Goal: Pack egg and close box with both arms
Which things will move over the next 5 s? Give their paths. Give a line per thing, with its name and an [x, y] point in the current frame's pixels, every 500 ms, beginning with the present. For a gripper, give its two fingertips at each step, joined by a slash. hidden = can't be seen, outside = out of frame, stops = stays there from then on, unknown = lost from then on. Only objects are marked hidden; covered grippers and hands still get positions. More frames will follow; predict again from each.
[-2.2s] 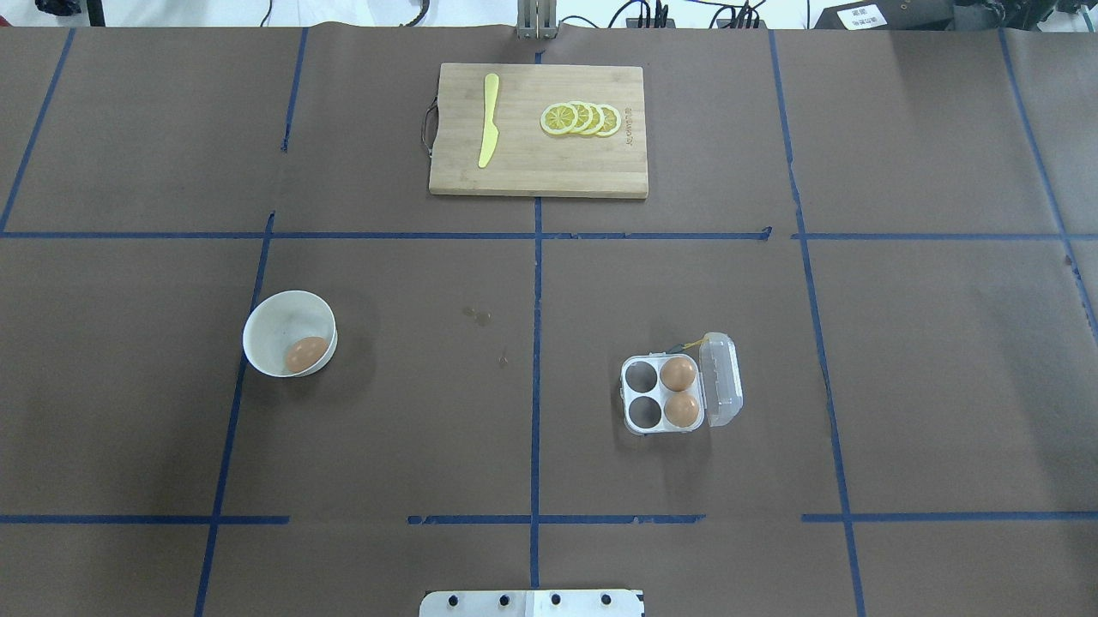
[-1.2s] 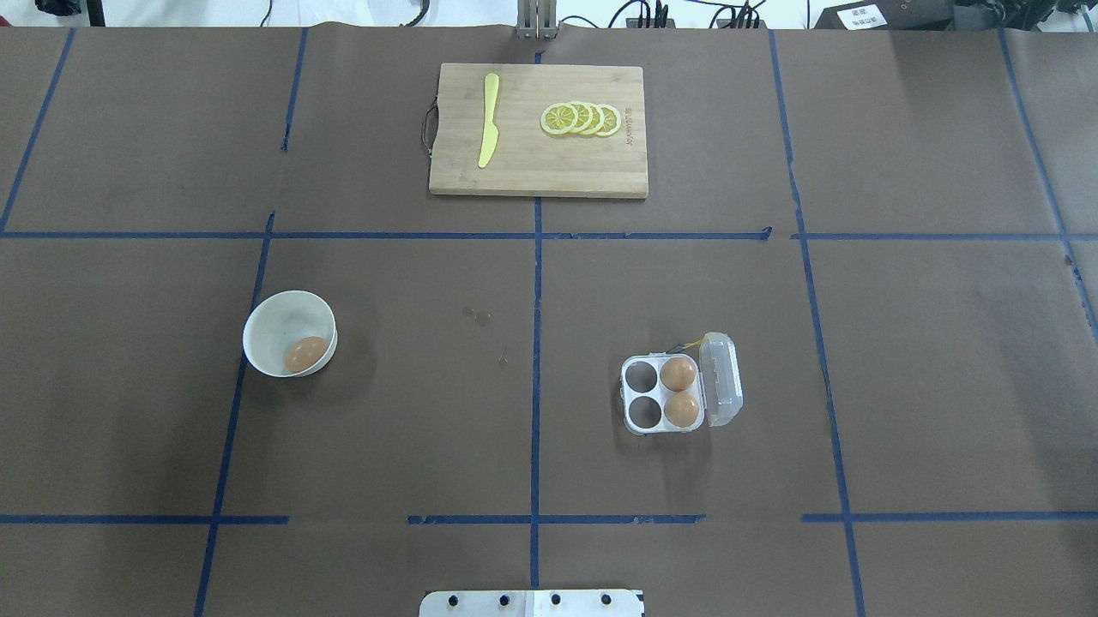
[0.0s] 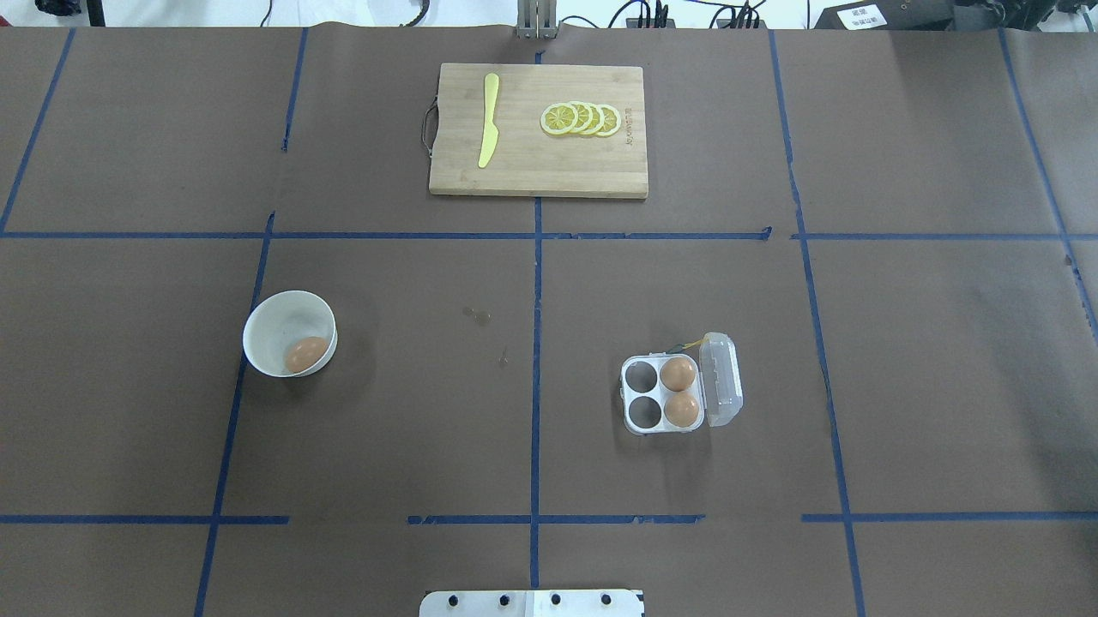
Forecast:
robot's left gripper: outside [2, 115]/[48, 144] [147, 201]/[196, 229] [225, 273]/[270, 307] [245, 300]/[288, 332] [264, 304]/[303, 333] [271, 312]/[307, 340] [275, 322]/[310, 350] [277, 330]/[311, 357] stops

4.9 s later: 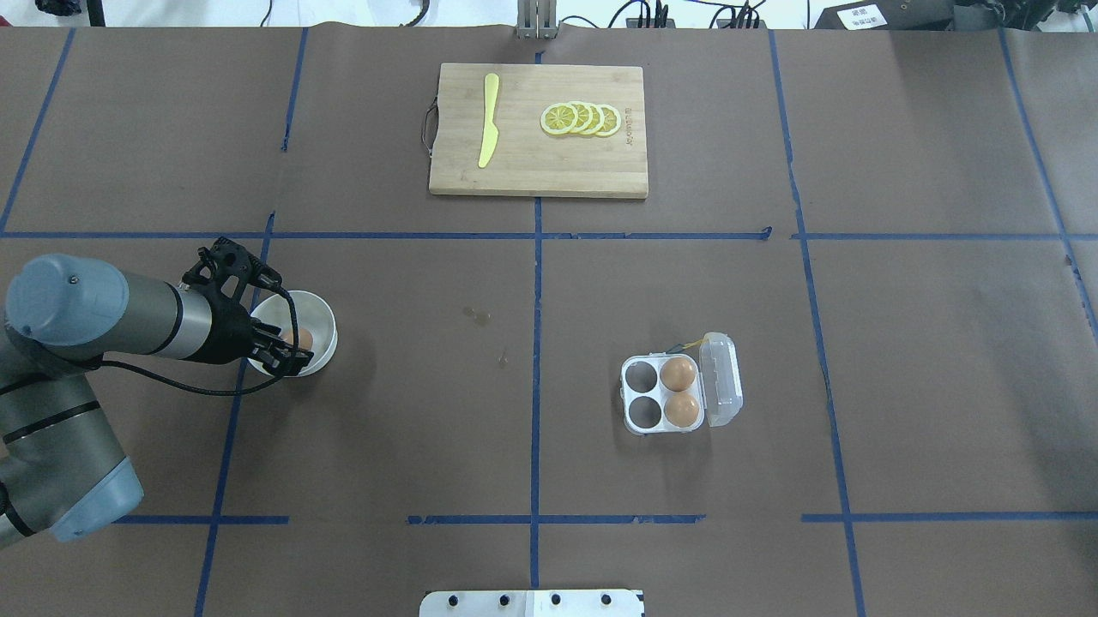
brown egg: [297, 341] [297, 340] [297, 339] [301, 321] [317, 283] [381, 251] [477, 260] [579, 302] [630, 337] [654, 370] [657, 386]
robot's left gripper: [277, 335]/[307, 358] [279, 335]/[308, 357] [284, 336]/[306, 353] [287, 319]/[310, 337] [310, 277]/[330, 299] [372, 245]/[388, 273] [473, 232]/[492, 260] [575, 292]/[596, 323] [626, 324]/[643, 357] [650, 353]/[664, 387] [651, 378]/[663, 412]

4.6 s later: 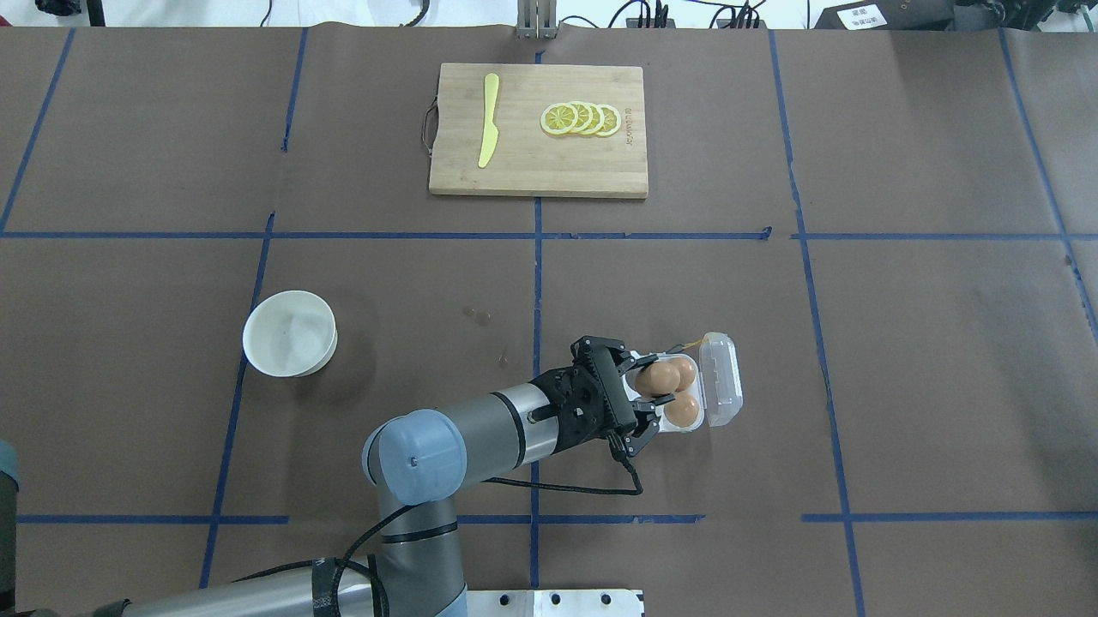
brown egg: [659, 379] [657, 389] [655, 398] [652, 406] [649, 411] stops
robot's left gripper: [653, 362]/[666, 396] [650, 380]/[663, 413] [648, 384]/[660, 417] [651, 391]/[662, 424] [651, 393]/[665, 434] [653, 388]/[671, 441] [649, 337]/[673, 394] [614, 281]/[658, 341] [414, 157]/[464, 201] [146, 91]/[206, 128] outside/[15, 210]

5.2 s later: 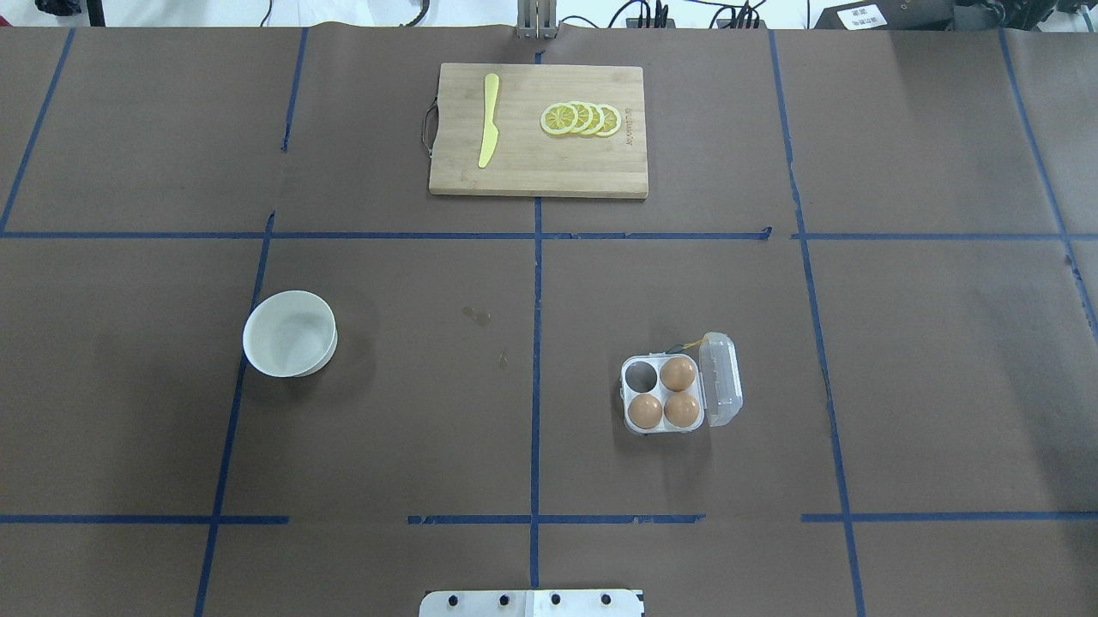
robot's right gripper: outside outside [966, 302]/[1025, 296] [797, 357]/[857, 352] [661, 357]/[723, 361] [655, 345]/[719, 351] [730, 314]/[797, 316] [919, 284]/[985, 268] outside outside outside

